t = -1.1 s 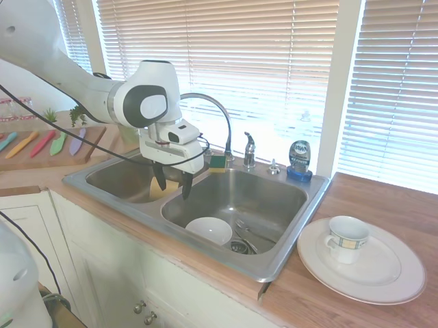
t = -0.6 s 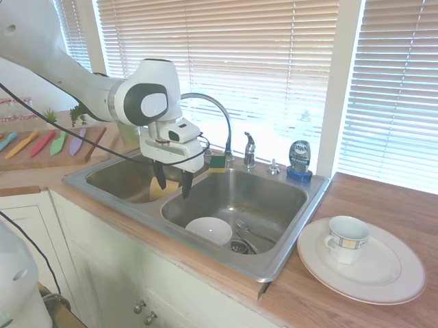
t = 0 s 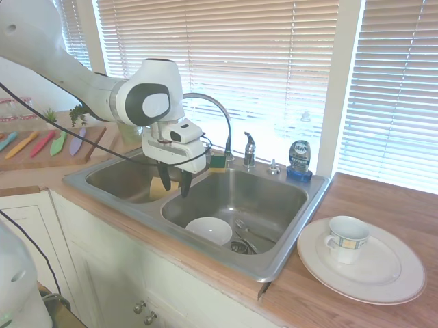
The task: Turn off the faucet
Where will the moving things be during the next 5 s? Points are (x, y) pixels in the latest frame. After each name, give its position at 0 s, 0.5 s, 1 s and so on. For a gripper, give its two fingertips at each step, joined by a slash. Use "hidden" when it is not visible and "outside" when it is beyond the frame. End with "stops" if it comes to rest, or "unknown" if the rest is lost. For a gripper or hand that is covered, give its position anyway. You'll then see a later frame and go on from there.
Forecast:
gripper: (185, 194)/(168, 186) (184, 190)/(174, 185) (204, 169)/(203, 169) (231, 134)/(231, 134) (241, 119)/(241, 119) (242, 130)/(242, 130) (245, 125)/(245, 125) (246, 131)/(246, 131) (245, 142)/(245, 142) (240, 150)/(240, 150) (210, 168)/(210, 168)

